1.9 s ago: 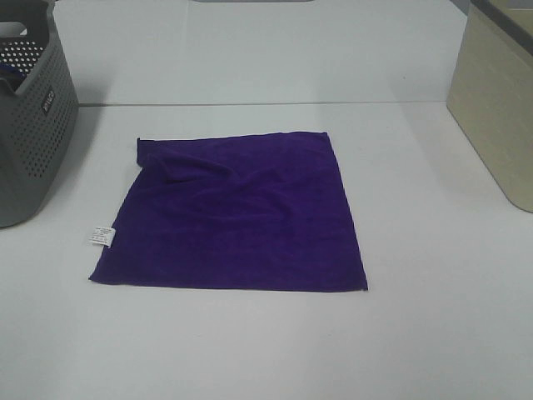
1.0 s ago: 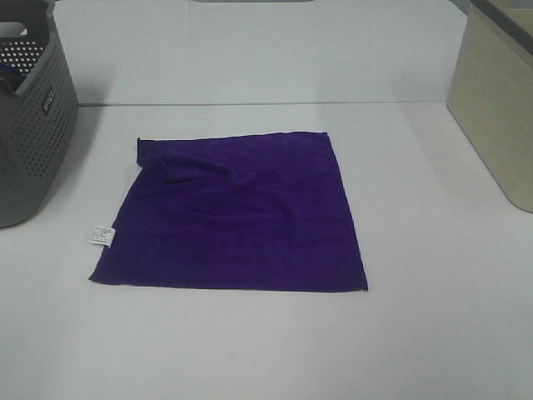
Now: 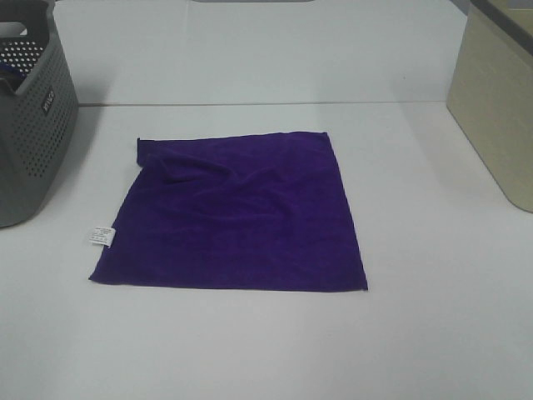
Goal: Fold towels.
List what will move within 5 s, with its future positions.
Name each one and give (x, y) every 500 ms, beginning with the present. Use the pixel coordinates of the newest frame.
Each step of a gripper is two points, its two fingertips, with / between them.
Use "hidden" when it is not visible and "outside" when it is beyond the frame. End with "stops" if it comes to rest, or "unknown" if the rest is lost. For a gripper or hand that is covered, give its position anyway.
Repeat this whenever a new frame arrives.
left gripper: outside outside outside outside outside outside outside (118, 238)/(50, 250) (133, 238)/(72, 252) (140, 242)/(78, 254) (160, 260)/(112, 266)
right gripper: outside outside outside outside outside (498, 209)/(520, 232) (407, 224)/(455, 246) (349, 237)/(414, 257) (352, 251)/(416, 266) (344, 249)/(404, 267) (332, 253)/(375, 267)

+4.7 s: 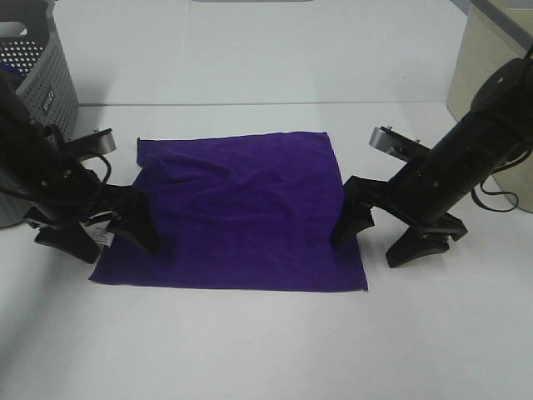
purple towel: (236, 214) (240, 215) (243, 216) (242, 198) (242, 176) (241, 164) (238, 166) stops
left gripper: (155, 252)/(92, 261) (164, 267)/(129, 271) (174, 283)/(166, 281) (161, 247)/(154, 246) (173, 183)/(166, 183) (179, 148)/(172, 148) (178, 149)/(170, 148) (178, 148)/(150, 144) (172, 153)/(111, 145) (167, 162)/(109, 168) (169, 164)/(115, 177)
right gripper: (335, 246)/(391, 265) (329, 260)/(362, 268) (323, 274)/(333, 272) (332, 241)/(339, 240) (328, 169)/(334, 167) (322, 133)/(328, 131) (315, 137)/(327, 135) (313, 133)/(344, 131) (317, 133)/(361, 128) (327, 140)/(373, 135) (331, 142)/(376, 138)

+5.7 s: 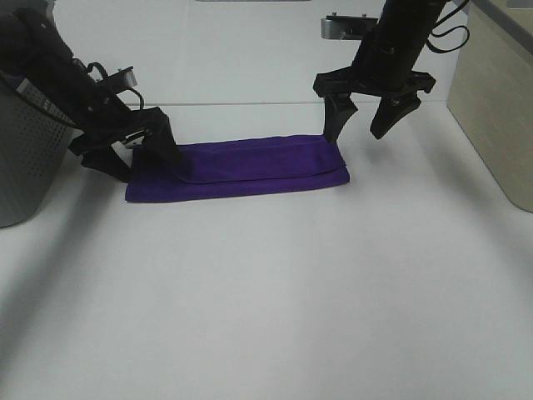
purple towel: (236, 169) (235, 167) (233, 164) (232, 162) (244, 167) (256, 172) (265, 176) stops
left gripper: (178, 162)/(127, 180) (184, 149)/(149, 161) (191, 136)/(170, 141) (198, 124)/(191, 123) (224, 115)/(202, 111) (249, 106)/(213, 99) (232, 88)/(181, 76) (97, 14)/(31, 7) outside outside outside
right gripper: (331, 142)/(376, 138) (334, 137)/(381, 132) (337, 131)/(385, 126) (342, 124)/(390, 117) (356, 82)/(409, 76) (370, 39)/(428, 34) (391, 12)/(455, 6) outside outside outside outside

